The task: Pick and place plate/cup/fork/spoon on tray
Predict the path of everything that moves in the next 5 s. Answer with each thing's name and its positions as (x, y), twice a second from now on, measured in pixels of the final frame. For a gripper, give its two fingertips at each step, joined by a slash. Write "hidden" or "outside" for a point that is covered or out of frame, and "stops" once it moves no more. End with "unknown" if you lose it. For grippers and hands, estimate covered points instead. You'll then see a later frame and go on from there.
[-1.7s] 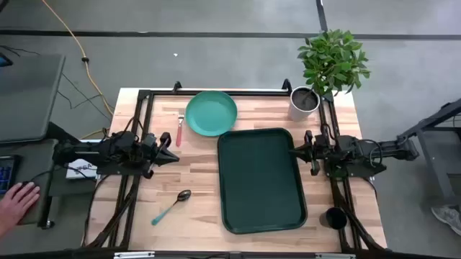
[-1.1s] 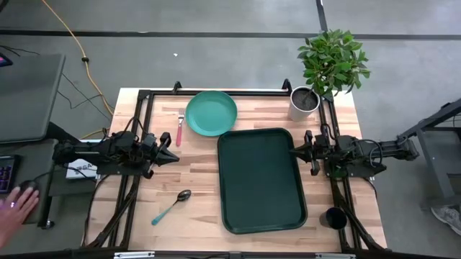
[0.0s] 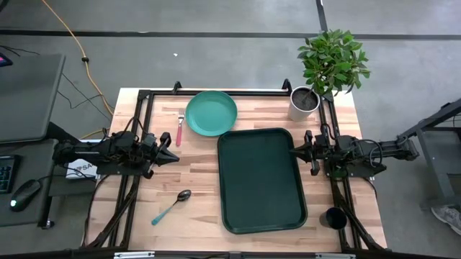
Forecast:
robot's left gripper: (179, 160)/(179, 160) (179, 160)/(179, 160) (179, 160)/(179, 160) (179, 160)/(179, 160) (179, 160)/(179, 160) (179, 160)/(179, 160) (179, 160)/(179, 160) (179, 160)/(179, 160) (175, 137)/(175, 138) (206, 125)/(208, 132) (219, 132)/(221, 139)

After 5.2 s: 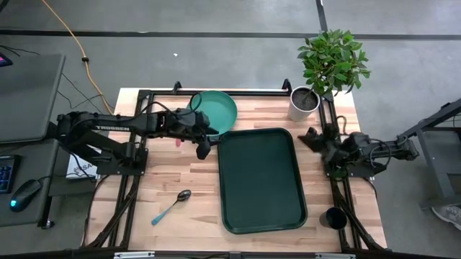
dark green tray: (261, 181) (261, 181) (261, 181) (261, 181) (260, 182) (251, 185) (244, 182) (242, 180) stops
teal plate: (211, 113) (211, 113) (211, 113) (211, 113) (211, 113) (211, 113) (198, 113) (192, 114) stops
pink-handled fork: (179, 128) (179, 128) (179, 128) (179, 128) (179, 128) (179, 128) (173, 129) stops
robot's left gripper: (219, 133)/(221, 141) (218, 133)/(219, 142) (221, 162)/(221, 162) (233, 164)/(233, 164) (223, 168)/(223, 168) (211, 189)/(211, 189) (214, 202)/(214, 202) (223, 174)/(223, 174) (223, 164)/(223, 164) (217, 176)/(217, 176) (218, 183)/(218, 183)
robot's right gripper: (298, 136)/(298, 136) (296, 128)/(296, 128) (271, 168)/(271, 168) (275, 209)/(275, 209) (285, 215)/(285, 215) (292, 198)/(292, 198) (286, 169)/(286, 169) (282, 176)/(282, 176) (274, 198)/(274, 198) (277, 194)/(277, 194) (279, 175)/(279, 175)

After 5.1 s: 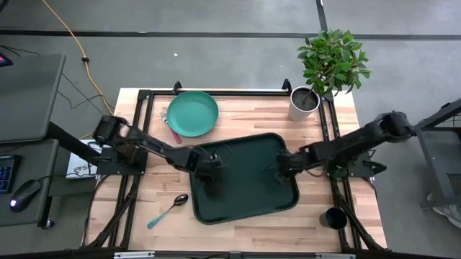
teal plate: (192, 114) (192, 114) (192, 114) (192, 114) (189, 112) (211, 121) (228, 156) (239, 174) (244, 177) stops
robot's left gripper: (217, 179)/(217, 179) (209, 136)/(210, 138) (205, 128)/(211, 135) (201, 128)/(206, 134) (202, 129)/(202, 129) (214, 130)/(214, 130) (231, 186)/(231, 186) (238, 203)/(238, 203) (242, 204)/(241, 208) (234, 183)/(235, 194) (227, 160)/(226, 172)
robot's right gripper: (277, 174)/(277, 174) (267, 150)/(267, 150) (265, 150)/(265, 150) (264, 150)/(264, 150) (263, 149)/(263, 149) (268, 132)/(268, 132) (282, 122)/(282, 122) (280, 126)/(280, 126) (278, 133)/(278, 133) (280, 139)/(279, 137) (318, 186)/(320, 179)

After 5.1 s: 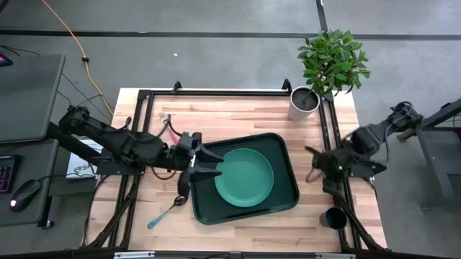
black cup: (333, 218) (333, 218) (333, 218) (331, 218) (314, 212) (289, 189) (277, 176) (276, 156) (273, 144) stops
robot's right gripper: (324, 191)/(326, 184) (335, 212)/(338, 204) (336, 217)/(339, 208) (334, 213)/(334, 212) (318, 201)/(318, 201) (295, 180)/(295, 180) (286, 167)/(286, 167) (281, 144)/(281, 144) (276, 138)/(276, 138) stops

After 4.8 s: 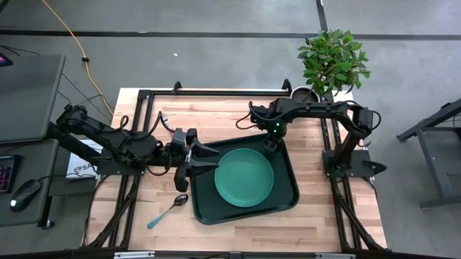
teal-handled spoon: (169, 210) (169, 210) (169, 210) (169, 210) (169, 210) (169, 210) (169, 210) (168, 210) (168, 209) (169, 209) (195, 199)
robot's left gripper: (220, 153)/(219, 165) (220, 153)/(219, 165) (220, 154)/(219, 165) (220, 153)/(219, 165) (206, 162)/(207, 172) (164, 207)/(171, 215) (170, 203)/(175, 210) (171, 206)/(175, 212) (171, 206)/(172, 207) (175, 208)/(175, 208) (203, 193)/(203, 193)
robot's right gripper: (275, 140)/(275, 140) (273, 135)/(277, 129) (277, 144)/(281, 136) (273, 149)/(272, 140) (270, 150)/(269, 139) (269, 147)/(269, 136) (269, 147)/(270, 137) (269, 148)/(270, 137) (269, 148)/(270, 138) (270, 146)/(269, 137) (248, 167)/(245, 155)

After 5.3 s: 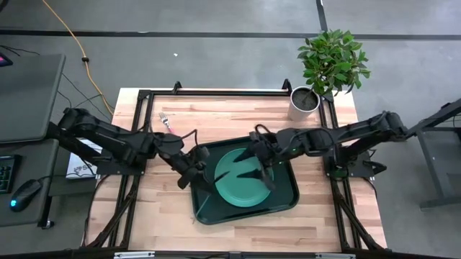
teal-handled spoon: (210, 194) (214, 195) (217, 194) (230, 190) (248, 181) (241, 175) (239, 174) (240, 173) (238, 170) (236, 169) hidden
robot's left gripper: (215, 192)/(215, 192) (220, 194)/(220, 194) (224, 188)/(224, 188) (224, 185)/(224, 186) (225, 163)/(224, 171) (233, 176)/(234, 186) (233, 181)/(234, 187) (233, 182)/(233, 183) (232, 179)/(233, 184) (227, 179)/(227, 179) (207, 174)/(207, 174)
robot's right gripper: (238, 174)/(234, 161) (231, 178)/(228, 165) (231, 175)/(229, 169) (238, 172)/(238, 172) (266, 165)/(266, 165) (257, 160)/(257, 160) (257, 158)/(257, 158) (255, 158)/(255, 158) (253, 156)/(253, 156) (253, 159)/(254, 158) (258, 153)/(262, 144)

